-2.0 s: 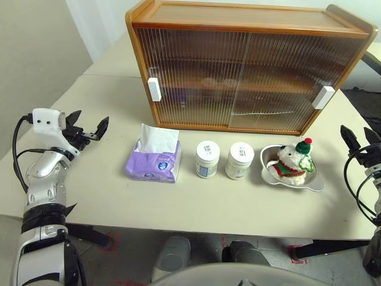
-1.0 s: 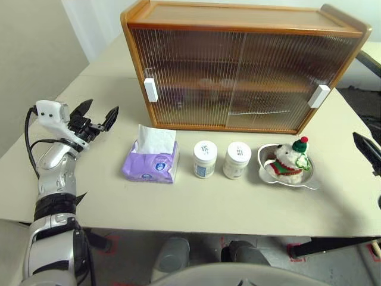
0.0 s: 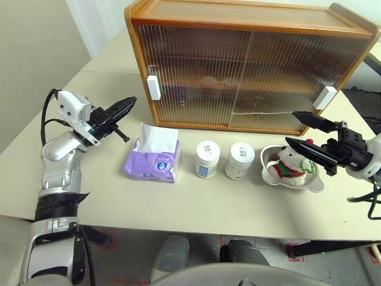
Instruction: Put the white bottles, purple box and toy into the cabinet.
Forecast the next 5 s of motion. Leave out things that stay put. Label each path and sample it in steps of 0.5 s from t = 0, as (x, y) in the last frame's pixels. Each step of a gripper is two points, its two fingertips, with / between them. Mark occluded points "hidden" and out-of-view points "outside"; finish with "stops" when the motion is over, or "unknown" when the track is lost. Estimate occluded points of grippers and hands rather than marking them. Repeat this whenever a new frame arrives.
ribbed glass sliding door: (193, 76) (194, 76) (195, 76) (199, 77) (193, 78) (196, 78) (202, 78) (208, 78) (217, 79) (232, 79) (246, 80)
left gripper: (135, 97)/(137, 98) (144, 86)/(145, 88) (148, 86)/(149, 88) (161, 85)/(163, 86) (156, 86)/(157, 88) (143, 86)/(145, 88) (150, 86)/(151, 88) (161, 88)/(162, 90) (171, 88)/(172, 90) (185, 86)/(187, 88) (199, 85)/(200, 86)
right gripper: (285, 138)/(292, 113) (285, 143)/(291, 117) (284, 144)/(291, 118) (282, 145)/(290, 119) (283, 145)/(291, 120) (283, 145)/(290, 119) (282, 147)/(289, 120) (282, 147)/(290, 120) (281, 148)/(289, 121) stops

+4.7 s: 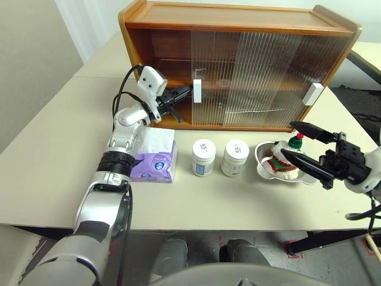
ribbed glass sliding door: (238, 79) (251, 80) (266, 80) (264, 80) (262, 80) (266, 80) (268, 80) (267, 81) (267, 81) (267, 82) (271, 83)
left gripper: (192, 85)/(193, 87) (204, 84)/(205, 86) (218, 84)/(218, 86) (193, 94)/(197, 104) (168, 104)/(175, 123) (139, 128)/(151, 146) (131, 151)/(143, 168) (131, 156)/(143, 170) (126, 157)/(138, 171) (122, 158)/(136, 171) (127, 159)/(141, 169)
right gripper: (280, 150)/(290, 123) (280, 149)/(291, 123) (280, 148)/(291, 123) (280, 149)/(291, 122) (279, 149)/(290, 122) (275, 152)/(284, 125) (271, 155)/(279, 127) (270, 156)/(278, 128) (270, 156)/(277, 128) (268, 155)/(276, 128) (266, 155)/(274, 129)

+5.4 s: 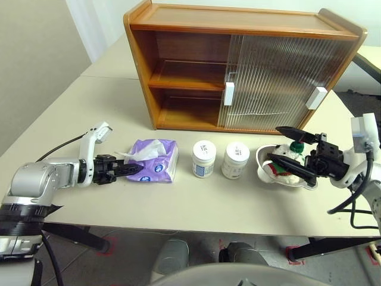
ribbed glass sliding door: (271, 83) (271, 84) (273, 85) (278, 86) (286, 88) (290, 88) (288, 87) (281, 86) stops
purple tissue pack: (151, 160) (156, 158) (165, 128) (177, 102) (185, 80) (194, 61) (199, 61) (200, 58) (201, 60) (205, 66) (206, 67)
white bottle with blue label: (204, 159) (204, 159) (205, 159) (209, 159) (214, 159) (216, 159) (214, 159) (210, 159) stops
white bottle with grey label: (235, 160) (235, 160) (236, 161) (240, 162) (245, 163) (248, 163) (246, 163) (242, 162) stops
left gripper: (139, 165)/(144, 167) (141, 155)/(144, 157) (149, 131)/(152, 132) (160, 108)/(163, 109) (169, 89)/(172, 90) (177, 71)/(180, 72) (183, 69)/(186, 71) (184, 66)/(187, 67) (182, 58)/(188, 58) (188, 64)/(196, 63) (201, 87)/(202, 90)
right gripper: (267, 154)/(275, 128) (268, 154)/(276, 127) (264, 157)/(271, 128) (261, 157)/(267, 127) (259, 155)/(265, 125) (256, 156)/(263, 127) (255, 158)/(264, 129) (255, 157)/(264, 129) (255, 158)/(264, 129) (255, 157)/(264, 128) (255, 154)/(264, 126)

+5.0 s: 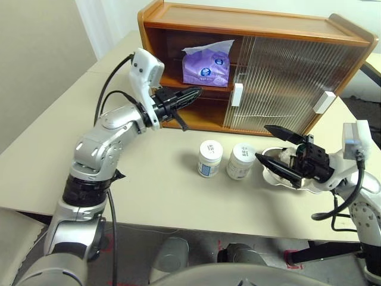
ribbed glass sliding door: (280, 85) (277, 84) (274, 83) (273, 83) (271, 82) (270, 82) (273, 81) (276, 82) stops
purple tissue pack: (206, 67) (204, 66) (201, 66) (198, 64) (196, 61) (193, 58) (196, 57) (199, 58) stops
left gripper: (201, 87)/(202, 90) (209, 89)/(211, 91) (208, 81)/(211, 83) (201, 74)/(207, 77) (197, 67)/(206, 74) (193, 61)/(206, 70) (187, 91)/(200, 108) (188, 127)/(194, 151) (192, 152)/(194, 179) (206, 157)/(209, 181) (209, 159)/(212, 178)
right gripper: (255, 154)/(264, 126) (257, 142)/(272, 119) (258, 147)/(271, 122) (258, 149)/(271, 124) (258, 152)/(271, 127) (258, 155)/(271, 130) (262, 155)/(273, 128) (266, 155)/(275, 127) (266, 155)/(275, 126) (264, 154)/(272, 126) (267, 158)/(274, 130)

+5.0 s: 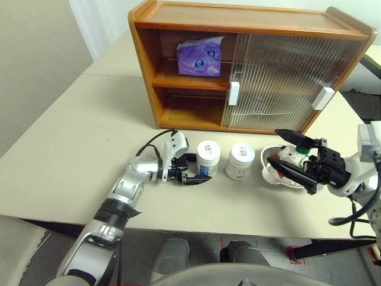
white bottle with blue label: (208, 159) (205, 154) (196, 122) (195, 111) (194, 108) (191, 105) (192, 105) stops
left gripper: (209, 159)/(212, 178) (206, 154)/(211, 172) (193, 124)/(204, 137) (189, 114)/(204, 123) (187, 112)/(202, 119) (184, 110)/(199, 116) (183, 110)/(201, 115) (181, 110)/(203, 117) (179, 110)/(195, 114) (179, 107)/(183, 108) (183, 104)/(186, 105)

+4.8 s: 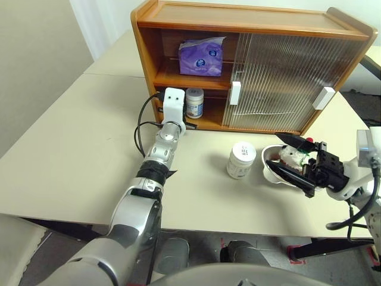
ribbed glass sliding door: (277, 82) (277, 82) (276, 82) (276, 82) (275, 82) (274, 81) (273, 81) (271, 81) stops
purple tissue pack: (201, 58) (201, 58) (199, 58) (199, 58) (198, 58) (197, 58) (196, 58) (194, 58) stops
white bottle with blue label: (194, 103) (195, 103) (199, 103) (205, 102) (209, 102) (210, 102) (211, 102) (210, 102) stops
white bottle with grey label: (241, 160) (241, 160) (240, 160) (240, 160) (240, 160) (239, 160) (238, 159) (237, 159) (236, 159) (235, 159) (232, 156)
left gripper: (183, 104)/(186, 105) (183, 104)/(186, 104) (187, 103)/(190, 103) (193, 102)/(196, 102) (196, 106)/(201, 108) (196, 115)/(204, 121) (196, 123)/(208, 135) (210, 138)/(218, 160) (226, 151)/(231, 175) (234, 155)/(239, 177) (230, 153)/(236, 172)
right gripper: (266, 160)/(275, 133) (266, 161)/(275, 134) (266, 162)/(275, 135) (266, 162)/(275, 135) (267, 163)/(276, 135) (269, 163)/(277, 135) (270, 163)/(279, 135) (271, 160)/(281, 133) (273, 157)/(284, 132) (274, 160)/(285, 135) (274, 162)/(285, 136)

